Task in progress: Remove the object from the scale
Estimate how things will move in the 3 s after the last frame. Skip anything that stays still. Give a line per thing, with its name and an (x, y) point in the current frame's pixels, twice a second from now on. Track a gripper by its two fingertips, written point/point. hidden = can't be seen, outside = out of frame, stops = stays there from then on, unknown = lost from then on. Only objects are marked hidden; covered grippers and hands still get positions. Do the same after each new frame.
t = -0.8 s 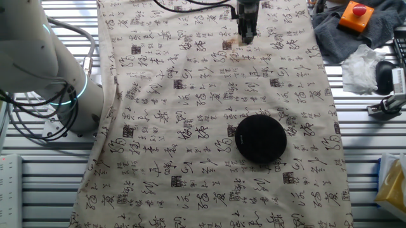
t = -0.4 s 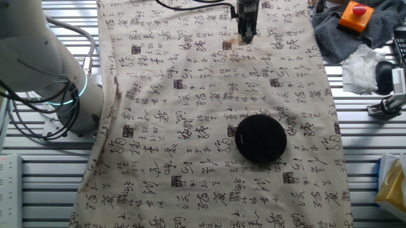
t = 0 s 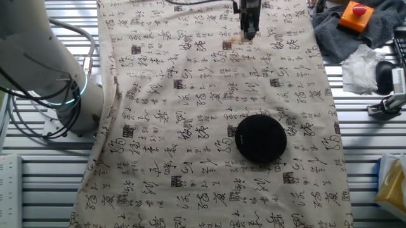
small beige block: (246, 36) (248, 36) (249, 38) (249, 42) (249, 46) stops
gripper: (248, 32)/(249, 39) (251, 33)/(252, 39) (251, 36)/(252, 43) (251, 39)/(252, 46) (251, 41)/(252, 47) (251, 40)/(252, 48) (252, 34)/(255, 48)

